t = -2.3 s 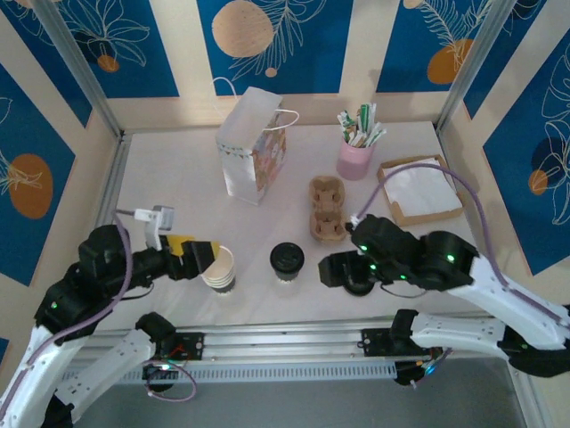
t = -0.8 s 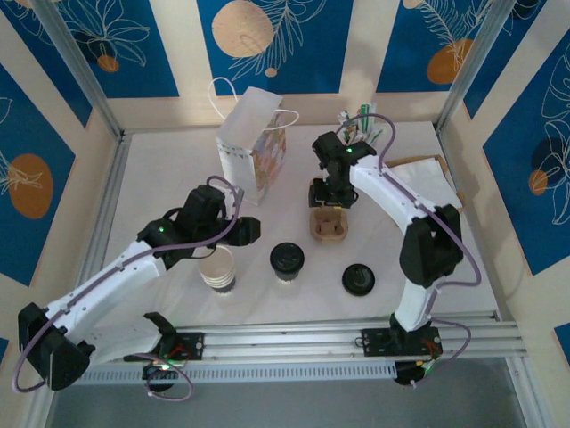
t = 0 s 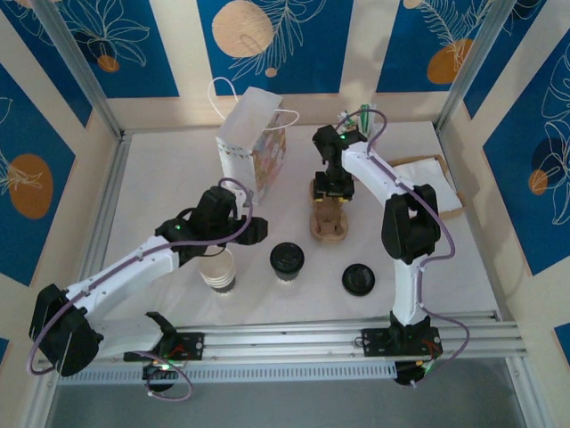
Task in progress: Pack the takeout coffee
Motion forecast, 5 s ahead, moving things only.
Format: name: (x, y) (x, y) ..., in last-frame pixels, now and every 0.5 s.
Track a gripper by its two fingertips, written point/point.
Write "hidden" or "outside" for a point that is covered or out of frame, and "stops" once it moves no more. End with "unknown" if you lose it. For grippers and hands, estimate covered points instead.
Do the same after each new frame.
brown pulp cup carrier: (328, 208) (328, 208) (328, 208) (329, 208) (329, 207) (329, 206) (329, 203) (330, 201) (332, 200) (335, 199) (338, 198)
robot's left gripper: (252, 226)/(266, 227) (255, 225)/(269, 227) (256, 227)/(270, 229) (256, 227)/(270, 229) (257, 227)/(271, 229) (257, 227)/(271, 229) (257, 227)/(272, 229) (238, 178)/(270, 183) (211, 115)/(239, 117) (214, 126)/(230, 127) (227, 131)/(227, 131)
robot's right gripper: (321, 200)/(339, 200) (320, 207)/(336, 206) (322, 207)/(337, 206) (322, 207)/(336, 206) (323, 207)/(336, 206) (323, 206)/(336, 205) (322, 202)/(335, 202) (323, 200)/(336, 200) (327, 198)/(341, 199) (330, 198)/(344, 199) (332, 196)/(345, 198)

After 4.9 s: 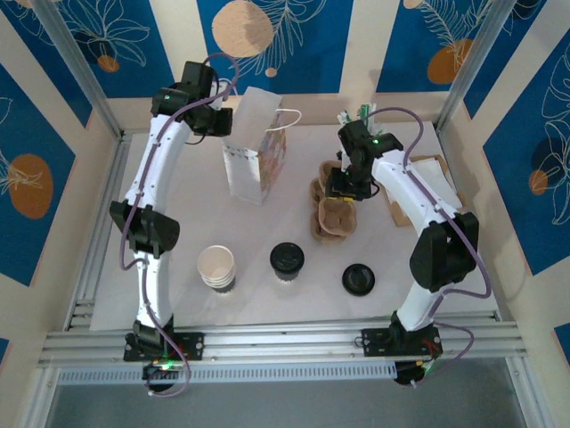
patterned paper bag: (254, 147) (249, 159) (250, 172) (258, 181) stops
brown pulp cup carrier: (337, 198) (341, 196) (344, 201) (338, 223) (329, 242) (329, 242) (329, 242) (329, 242) (330, 242) (331, 235) (334, 214)
robot's left gripper: (226, 128)/(226, 128) (223, 148)/(223, 148) (224, 169)/(224, 169) (246, 184)/(246, 184) (243, 185)/(247, 184) (233, 187)/(251, 184) (225, 189)/(255, 186) (223, 190)/(254, 187) (223, 192)/(253, 188) (222, 192)/(253, 189) (208, 184)/(242, 182)
robot's right gripper: (331, 196)/(345, 198) (335, 193)/(349, 195) (340, 194)/(354, 196) (342, 193)/(356, 195) (336, 223)/(351, 223) (329, 239)/(346, 238) (324, 238)/(341, 239) (323, 239)/(340, 240) (323, 239)/(338, 240) (326, 238)/(337, 239) (332, 227)/(343, 228)

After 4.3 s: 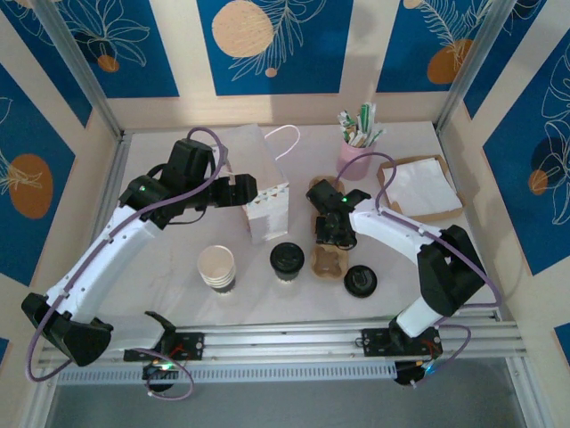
patterned paper bag: (258, 182) (258, 182) (258, 182) (258, 182) (256, 182) (253, 183) (255, 189) (256, 193) stops
brown pulp cup carrier: (330, 243) (333, 222) (335, 202) (314, 165) (289, 141) (284, 137) (282, 138) (279, 139) (264, 143) (255, 150) (256, 158)
robot's left gripper: (223, 192)/(253, 189) (217, 190)/(249, 187) (194, 167)/(226, 161) (208, 162)/(229, 158) (225, 171)/(236, 169) (237, 176)/(241, 175) (251, 186)/(253, 186) (231, 187)/(255, 186) (177, 175)/(209, 169) (173, 183)/(190, 168) (183, 180)/(198, 165)
robot's right gripper: (325, 239)/(337, 240) (330, 235)/(341, 236) (332, 202)/(343, 203) (308, 163)/(318, 163) (281, 139)/(290, 139) (280, 138)/(289, 138) (280, 139)/(289, 139) (274, 140)/(283, 139) (256, 143)/(265, 141) (247, 153)/(257, 148) (251, 163)/(260, 157)

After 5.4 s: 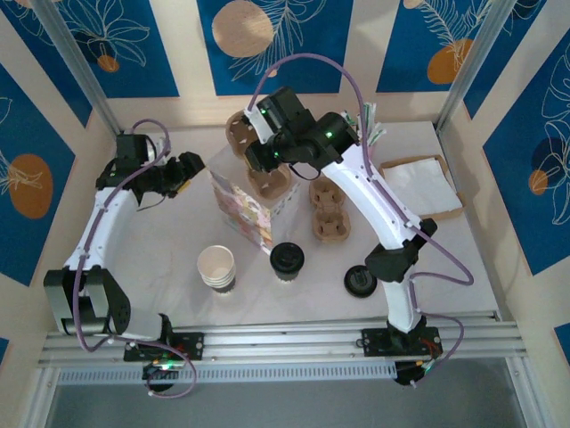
brown pulp cup carrier: (257, 155) (256, 150) (253, 171) (256, 180) (260, 184) (262, 183) (262, 184) (263, 185) (266, 188) (268, 192) (269, 194)
robot's left gripper: (191, 181)/(205, 167) (186, 177)/(201, 163) (187, 179)/(202, 165) (188, 173)/(203, 159) (199, 162)/(217, 153) (202, 167)/(218, 163) (211, 162)/(216, 160) (220, 154)/(220, 154) (224, 146)/(224, 146) (229, 145)/(229, 145) (234, 146)/(234, 146)
robot's right gripper: (252, 158)/(262, 152) (252, 152)/(261, 147) (248, 173)/(257, 166) (251, 182)/(260, 175) (253, 186)/(261, 180) (255, 186)/(263, 180) (253, 188)/(261, 183) (254, 189)/(262, 183) (259, 190)/(267, 185) (261, 195)/(269, 191) (263, 199)/(270, 194)

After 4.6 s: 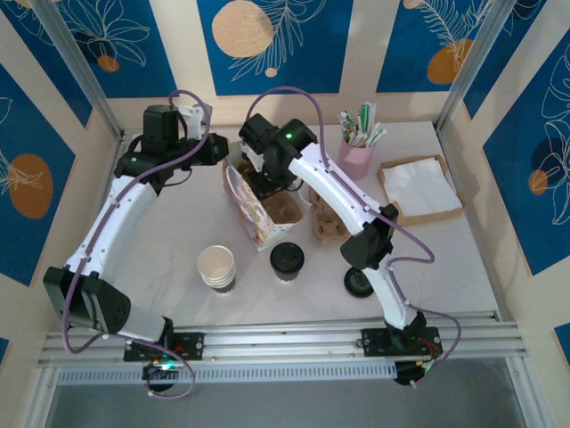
brown pulp cup carrier: (268, 193) (269, 194) (270, 195) (272, 196) (270, 198) (269, 199) (268, 201) (268, 202) stops
robot's left gripper: (231, 145)/(231, 145) (234, 146)/(234, 146) (233, 146)/(233, 146) (233, 147)/(233, 147) (234, 147)/(234, 147) (231, 151)/(231, 151) (227, 155)/(227, 155) (223, 156)/(223, 156) (223, 157)/(223, 157) (222, 143)/(222, 143) (219, 144)/(219, 144)
robot's right gripper: (262, 195)/(269, 191) (263, 199)/(270, 194) (265, 197)/(272, 192) (267, 200)/(274, 195) (267, 203)/(274, 199) (266, 207)/(273, 203) (267, 210)/(274, 206) (267, 214)/(274, 210) (267, 218)/(274, 214) (268, 212)/(275, 208) (271, 217)/(278, 212)

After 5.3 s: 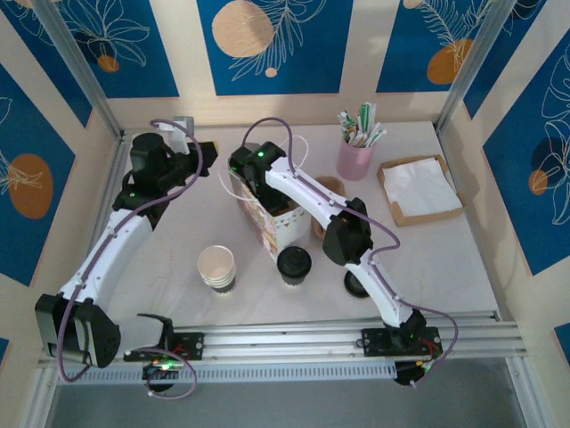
robot's left gripper: (216, 143)/(216, 143) (216, 149)/(216, 149) (216, 151)/(216, 151) (216, 151)/(216, 151) (210, 152)/(218, 152) (205, 154)/(221, 153) (203, 155)/(221, 154) (203, 155)/(221, 154) (203, 155)/(221, 154) (202, 155)/(220, 154) (195, 152)/(218, 151)
robot's right gripper: (271, 217)/(279, 213) (274, 221)/(282, 216) (272, 222)/(283, 216) (271, 220)/(286, 213) (272, 221)/(287, 214) (271, 219)/(289, 210) (269, 217)/(291, 207) (268, 218)/(292, 207) (267, 212)/(292, 202) (266, 207)/(292, 197) (265, 200)/(291, 190)

